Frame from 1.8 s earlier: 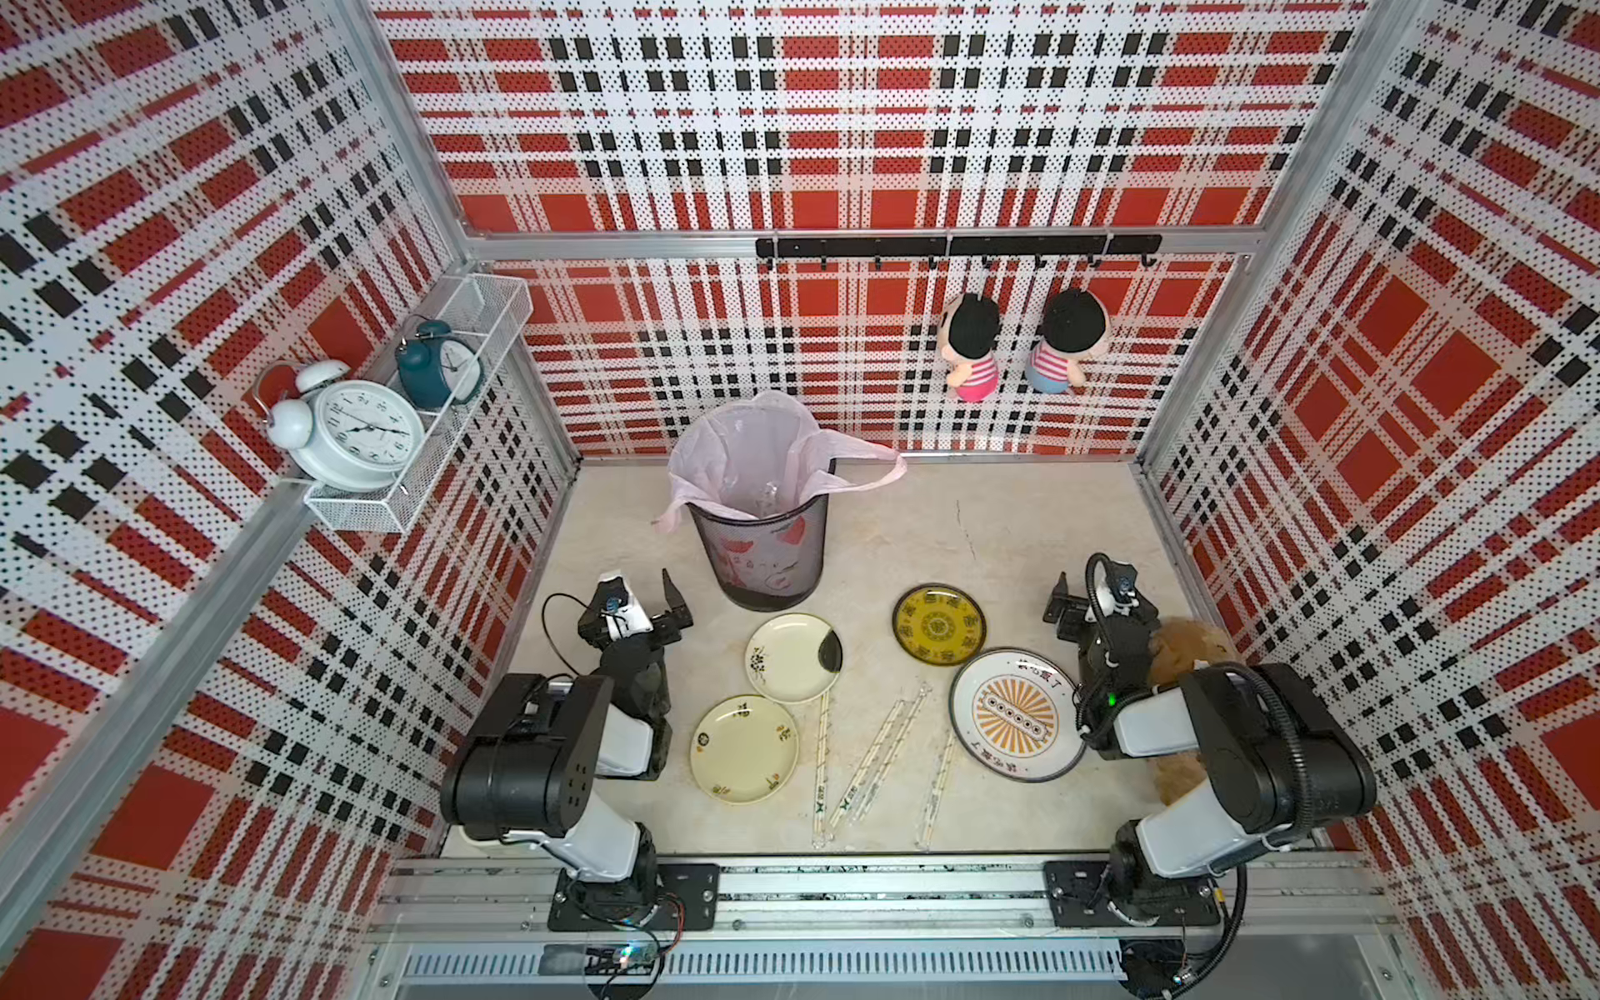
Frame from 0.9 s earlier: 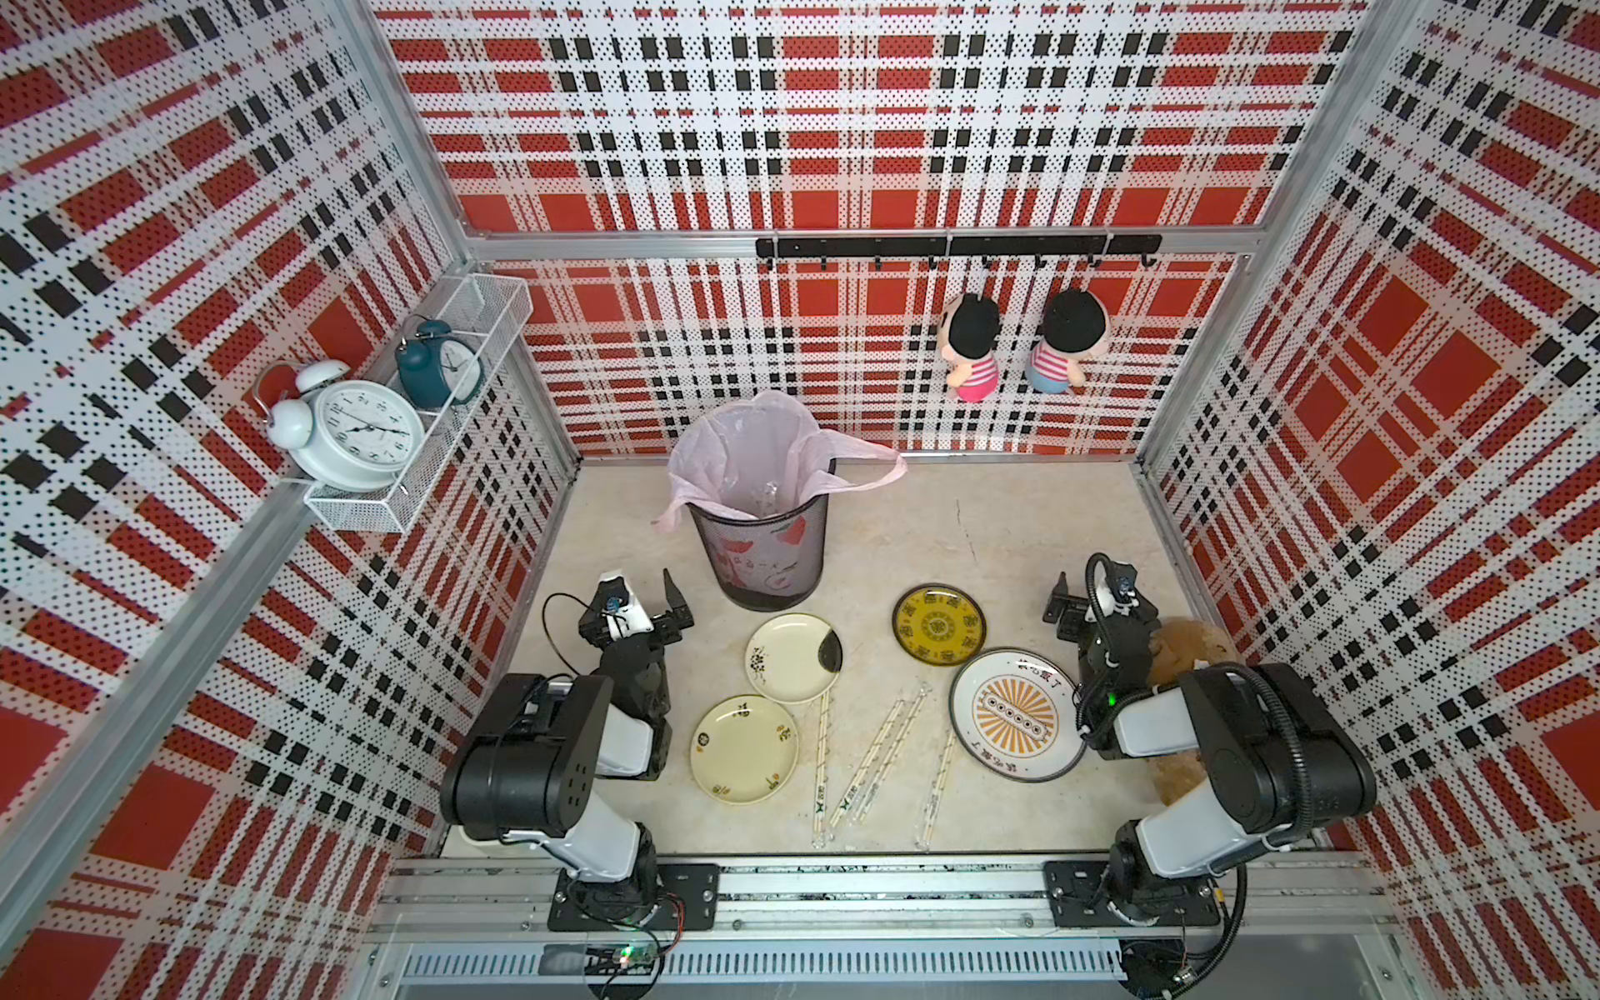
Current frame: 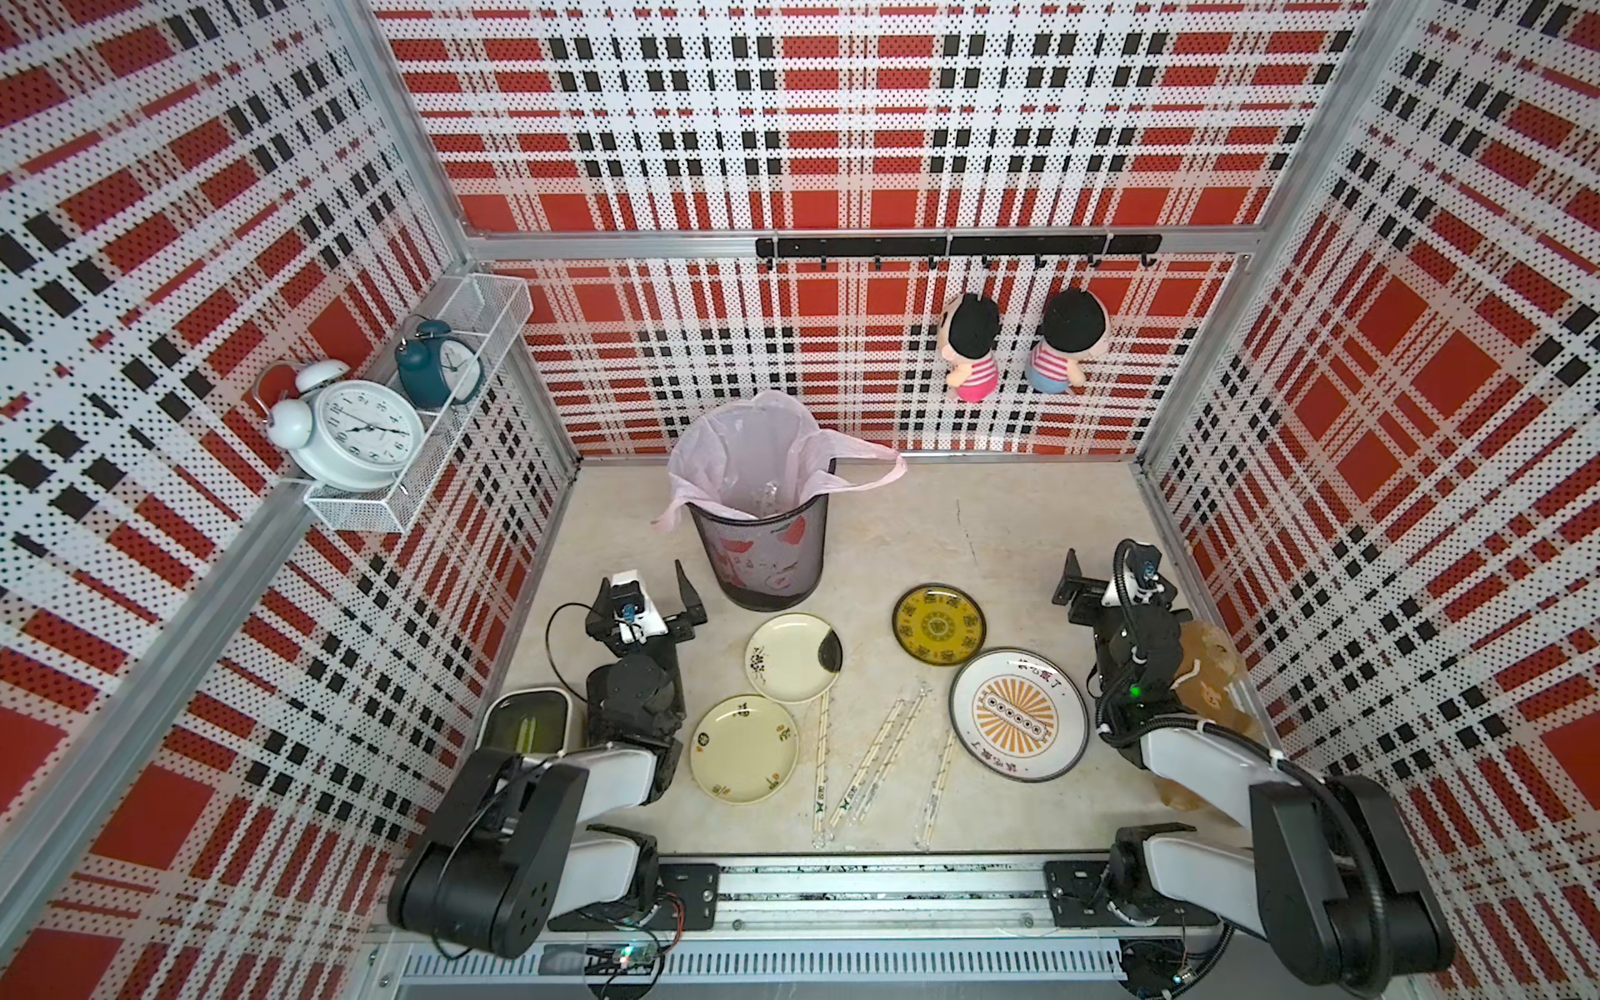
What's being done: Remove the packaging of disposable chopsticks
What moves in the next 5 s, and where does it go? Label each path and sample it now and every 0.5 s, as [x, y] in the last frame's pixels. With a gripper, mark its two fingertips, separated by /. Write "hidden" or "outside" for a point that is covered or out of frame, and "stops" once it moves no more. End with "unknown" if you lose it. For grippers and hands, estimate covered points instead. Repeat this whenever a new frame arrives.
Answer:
wooden chopstick: [937, 787] [937, 787] [937, 787] [937, 787] [937, 787] [937, 787] [926, 784] [918, 776] [917, 772] [922, 768] [923, 755]
wooden chopstick: [935, 787] [935, 787] [935, 787] [935, 787] [935, 787] [935, 787] [923, 784] [916, 776] [915, 772] [920, 768] [920, 755]
clear plastic chopstick wrapper: [937, 787] [937, 787] [937, 787] [937, 787] [937, 787] [937, 787] [926, 784] [918, 776] [917, 772] [922, 768] [923, 755]
robot's left gripper: [609, 580]/[677, 565] [625, 554]/[689, 547] [688, 575]/[734, 578] [812, 616]/[867, 636] [821, 643]/[872, 663] [821, 651]/[873, 670] [819, 653]/[871, 672] [802, 652]/[854, 666] [803, 656]/[856, 670] [810, 653]/[861, 670] [794, 648]/[846, 661]
robot's right gripper: [1073, 553]/[1140, 564] [1032, 537]/[1089, 539] [1004, 585]/[1048, 587] [944, 665]/[991, 658] [918, 747]/[958, 735] [922, 756]/[952, 749] [915, 753]/[937, 749] [903, 735]/[917, 733] [904, 740]/[924, 735] [917, 736]/[930, 733] [915, 728]/[923, 726]

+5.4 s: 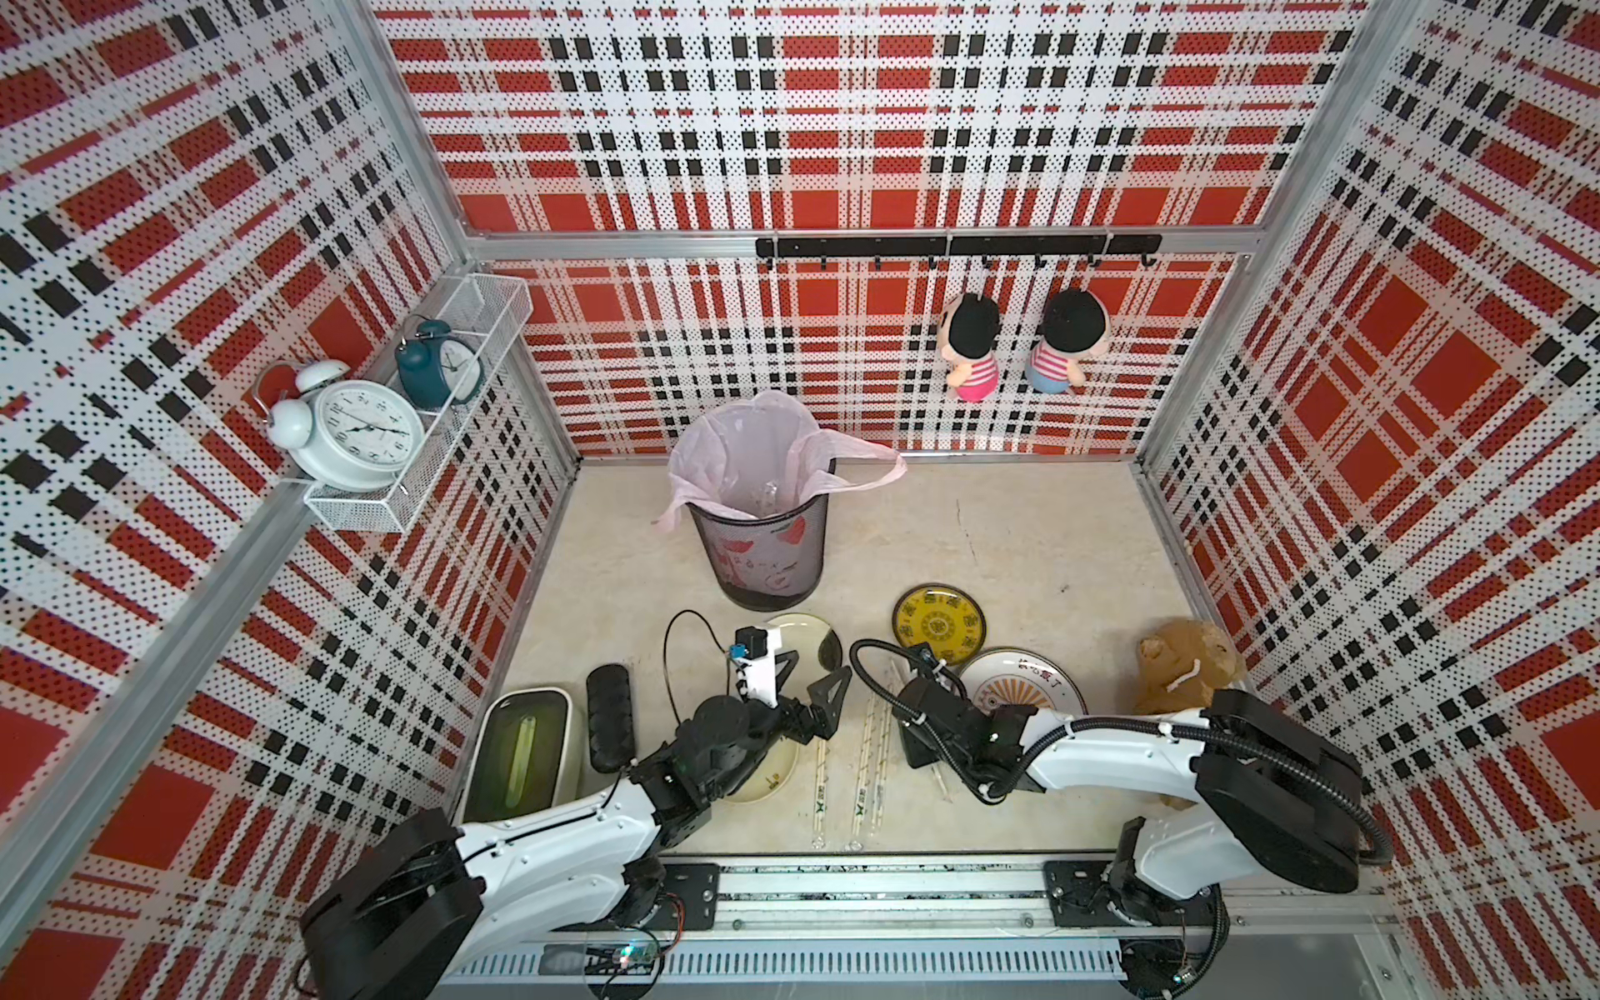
wooden chopstick: [920, 743] [903, 680] [888, 664] [882, 655] [879, 652] [877, 650] [882, 667] [886, 680] stops
wooden chopstick: [917, 743] [900, 680] [886, 664] [879, 655] [877, 652] [875, 650] [879, 667] [883, 680] stops
clear plastic chopstick wrapper: [920, 743] [900, 680] [886, 662] [879, 653] [877, 648] [875, 645] [881, 663] [886, 677] stops
robot's left gripper: [798, 655]/[849, 671] [816, 648]/[855, 662] [847, 628]/[873, 636] [866, 618]/[874, 620] [868, 616]/[871, 617] [870, 606]/[872, 608] [883, 630]/[885, 635] [890, 642]/[892, 646] [880, 631]/[890, 652] [892, 635]/[898, 651] [898, 642]/[900, 646]
robot's right gripper: [914, 718]/[918, 717] [901, 681]/[904, 679] [890, 668]/[892, 666] [884, 662]/[886, 659] [863, 674]/[891, 645] [889, 682]/[910, 637] [882, 697]/[886, 672] [879, 701]/[880, 690] [885, 705]/[885, 702] stops

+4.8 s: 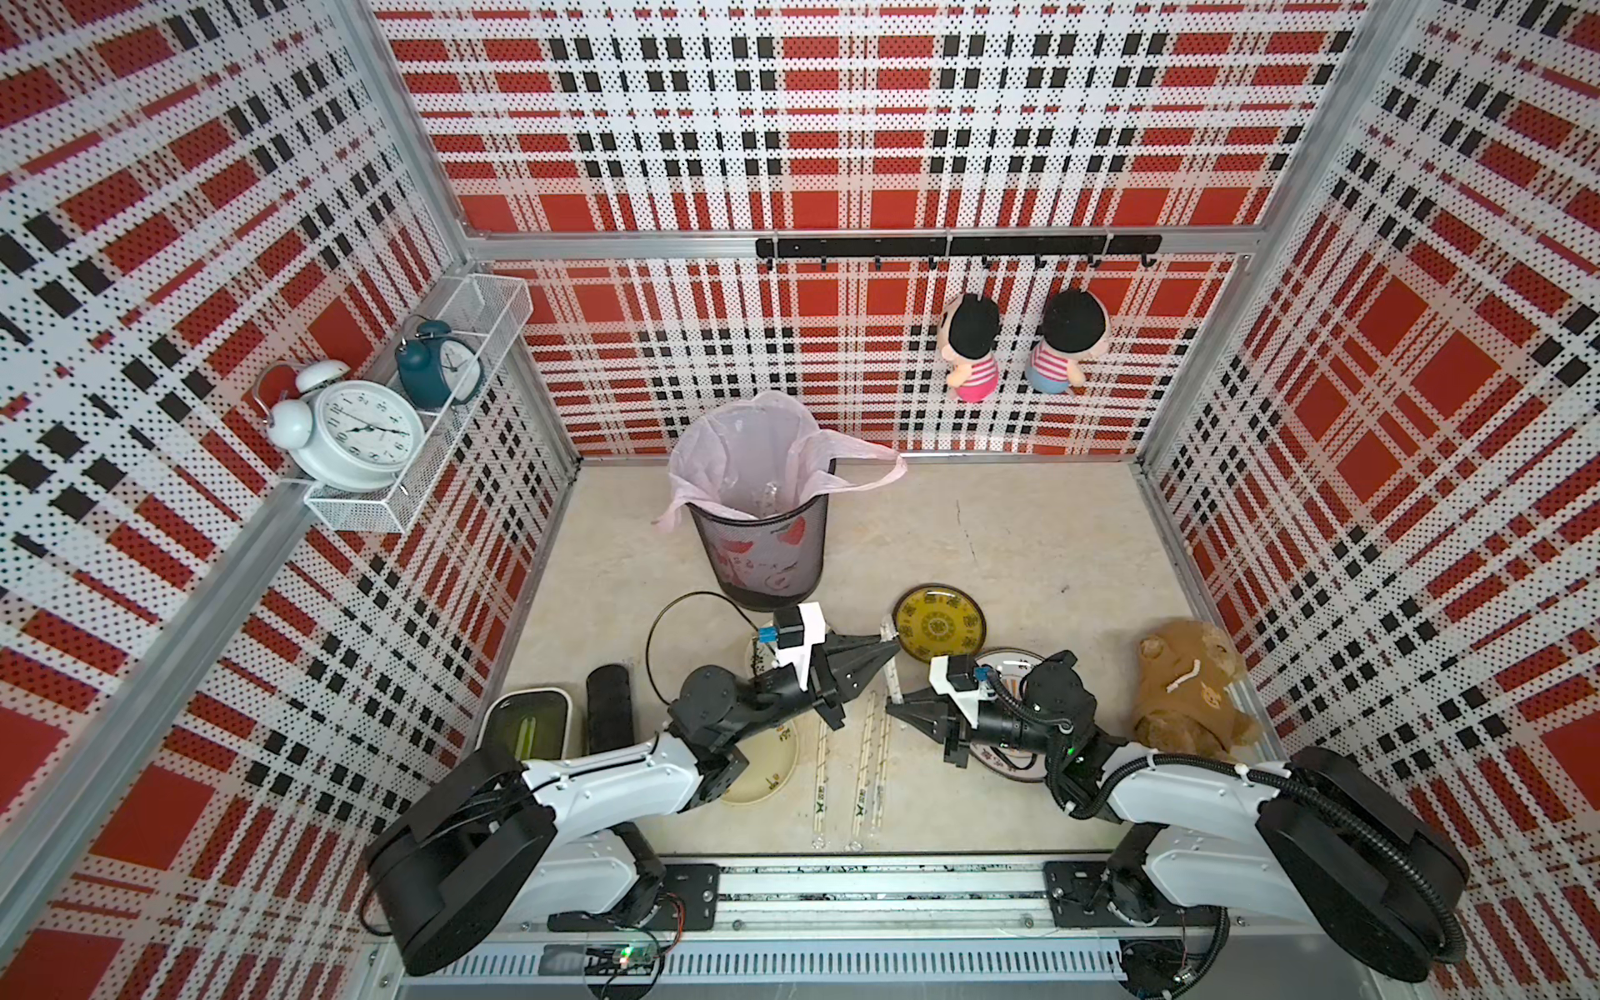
robot's left gripper: [896, 640]/[898, 644] [902, 644]/[903, 648] [910, 646]/[911, 650] [908, 641]/[909, 644] [908, 641]/[910, 645] [907, 643]/[909, 647] [912, 651]/[916, 658] [904, 664]/[908, 675] [883, 601]/[909, 657] [893, 574]/[909, 608] [905, 608]/[907, 615]
robot's right gripper: [887, 708]/[888, 705] [892, 710]/[893, 706] [897, 712]/[898, 709] [896, 708]/[897, 704] [897, 707]/[898, 704] [898, 708]/[898, 704] [895, 695]/[896, 691] [891, 685]/[892, 681] stops

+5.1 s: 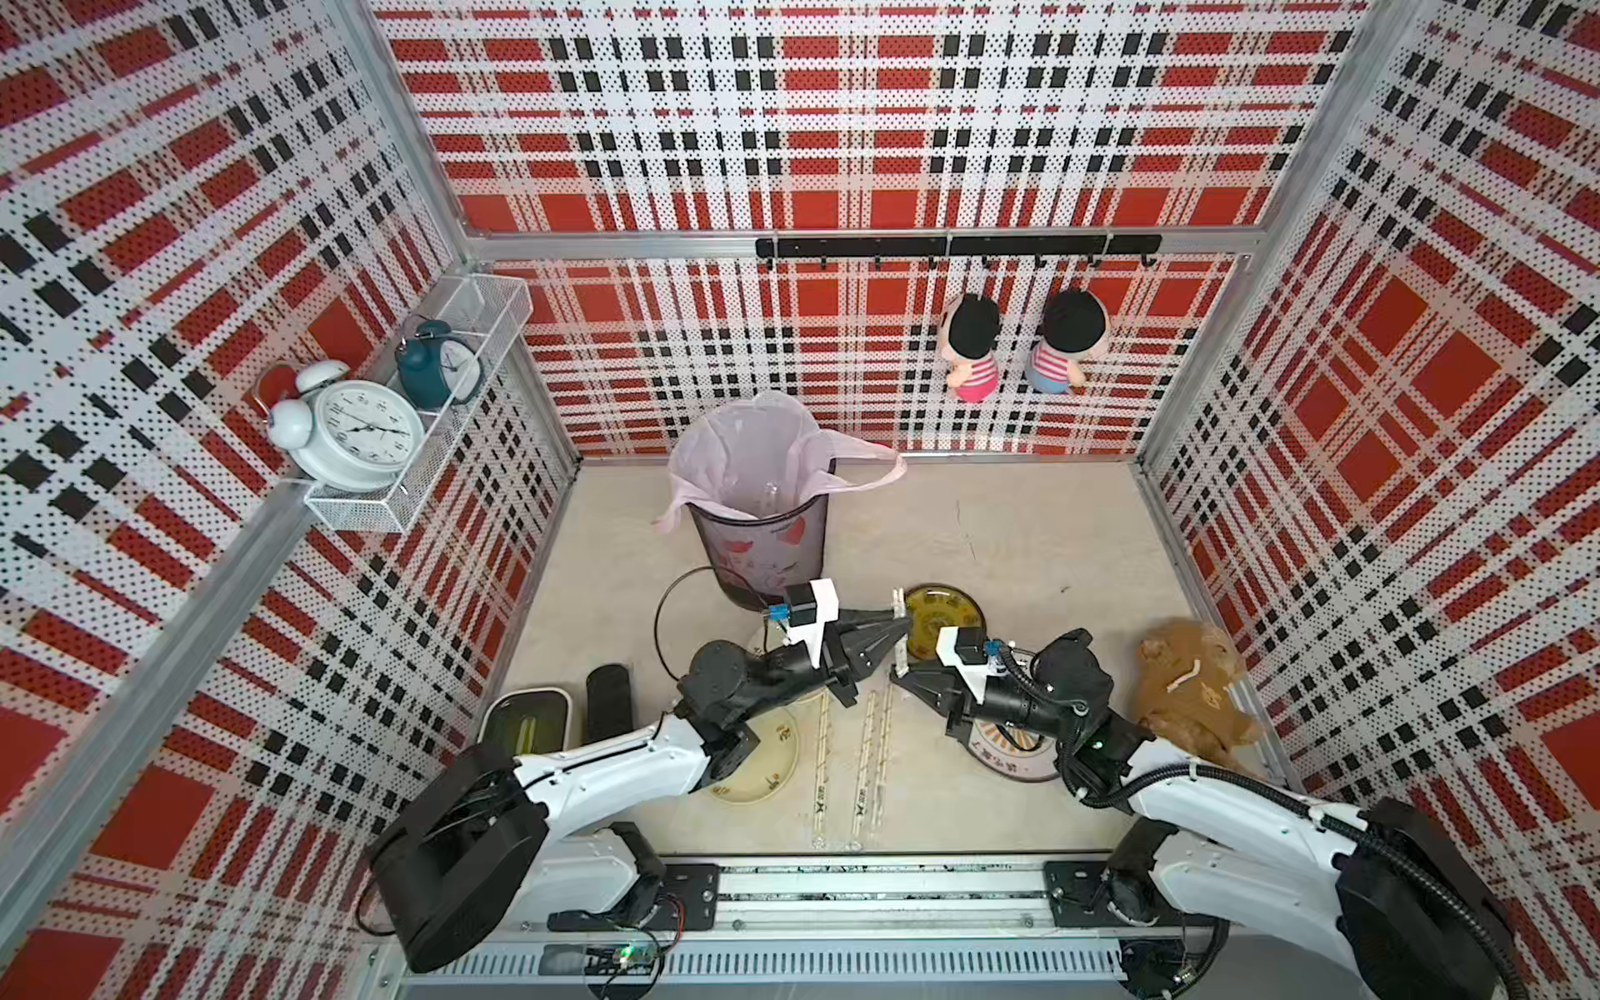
clear plastic chopstick wrapper: [900, 647] [900, 657] [900, 665] [902, 664] [900, 660] [903, 662] [903, 667] [901, 667] [900, 671] stops
robot's left gripper: [908, 614]/[911, 621] [907, 628]/[910, 633] [913, 644]/[916, 651] [902, 634]/[916, 667] [908, 608]/[916, 627] [915, 622]/[917, 626] [911, 628]/[913, 633] [909, 633]/[910, 637] [912, 644]/[915, 652] [907, 653]/[909, 657] [904, 657]/[905, 661]
robot's right gripper: [890, 676]/[891, 673] [890, 683]/[891, 679] [889, 674]/[890, 670] [892, 671]/[893, 667] [890, 676]/[891, 673] [893, 679]/[894, 676] [892, 686]/[893, 682] [891, 683]/[892, 679] [890, 673]/[891, 670] [888, 688]/[896, 661] [900, 662]/[916, 603]

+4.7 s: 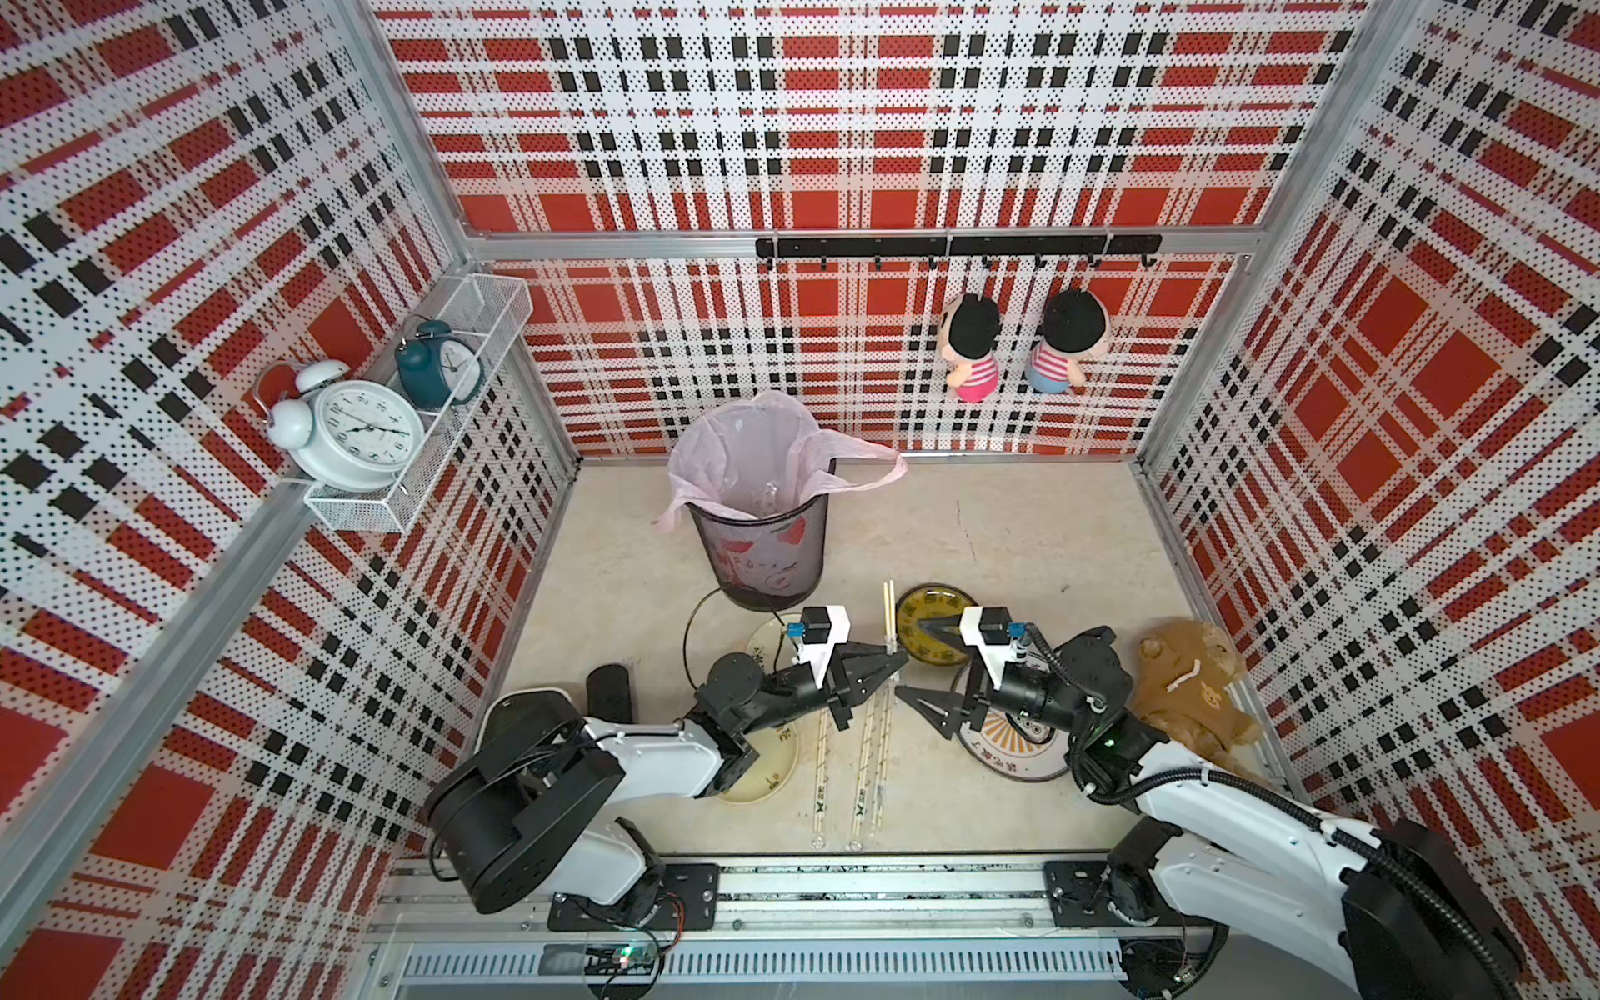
robot's left gripper: [903, 652]/[904, 656] [905, 662]/[906, 666] [907, 669]/[909, 672] [903, 658]/[912, 684] [907, 654]/[908, 657] [909, 661]/[911, 666] [908, 679]/[912, 688] [900, 661]/[911, 689] [910, 665]/[911, 669] [905, 674]/[907, 679] [902, 682]/[905, 688]
robot's right gripper: [896, 690]/[916, 628] [899, 650]/[906, 613] stops

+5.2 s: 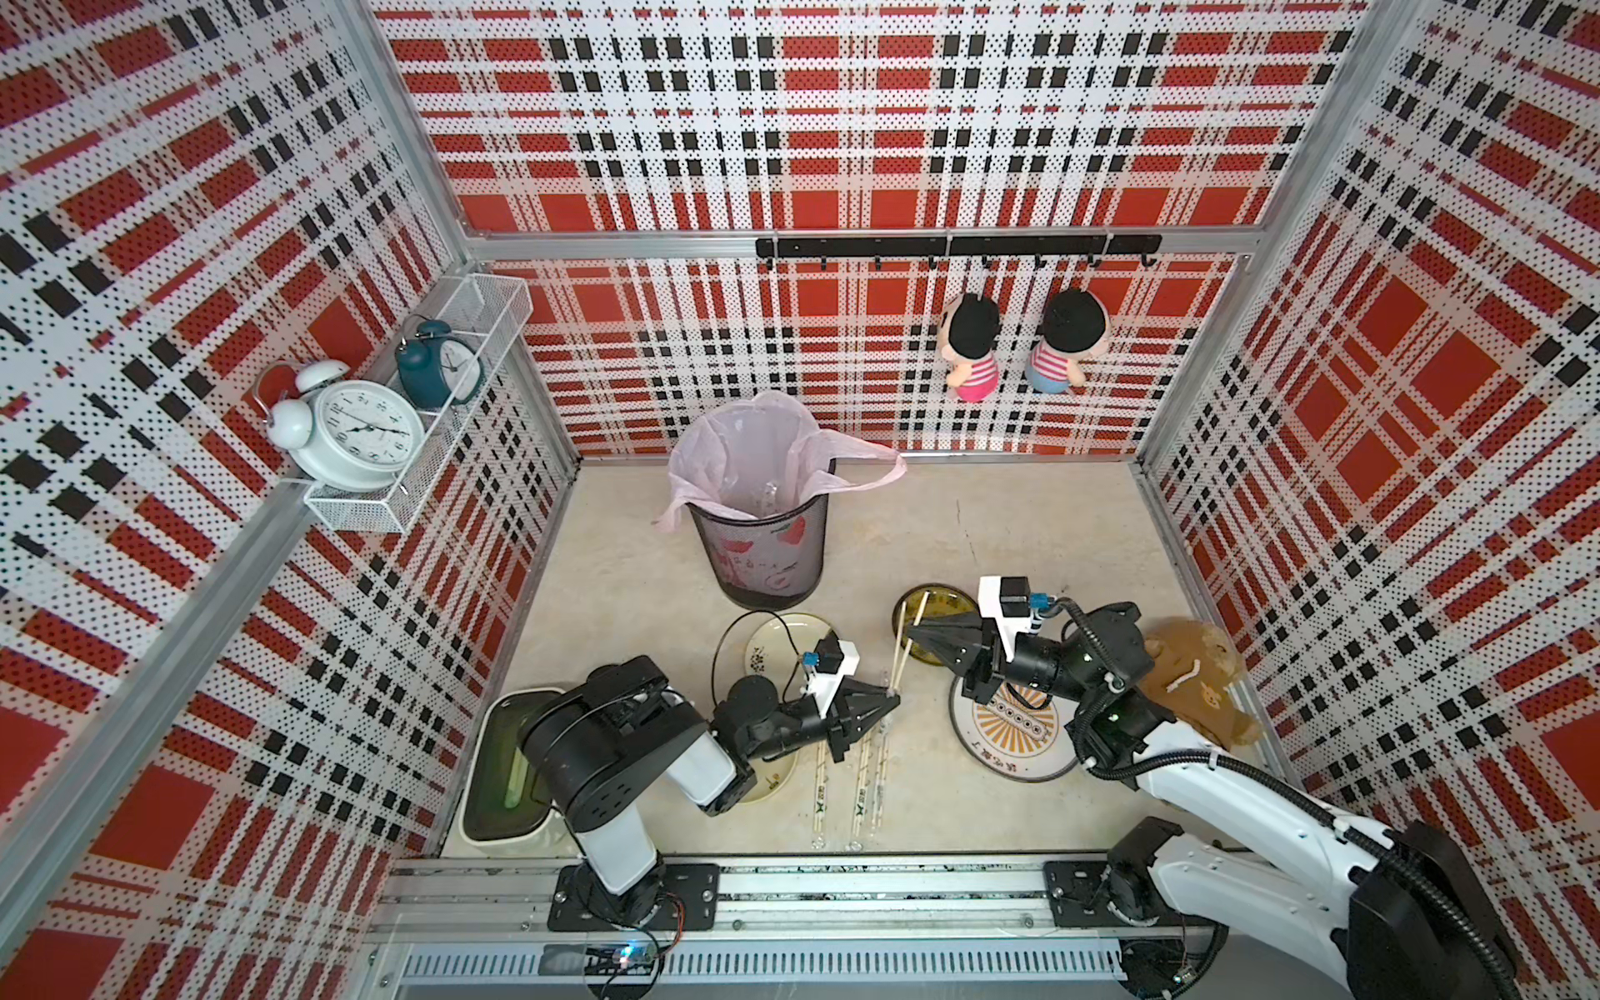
wooden chopstick: [897, 657] [883, 652] [880, 647] [888, 652] [891, 656] [891, 652] [889, 639] [886, 625] stops
clear plastic chopstick wrapper: [890, 710] [883, 705] [877, 697] [883, 702] [885, 706] [884, 704] [883, 694] stops
robot's left gripper: [895, 694]/[898, 700] [884, 688]/[886, 691] [882, 681]/[884, 684] [890, 686]/[892, 689] [892, 688]/[894, 692] [891, 687]/[892, 690] [886, 666]/[888, 668] stops

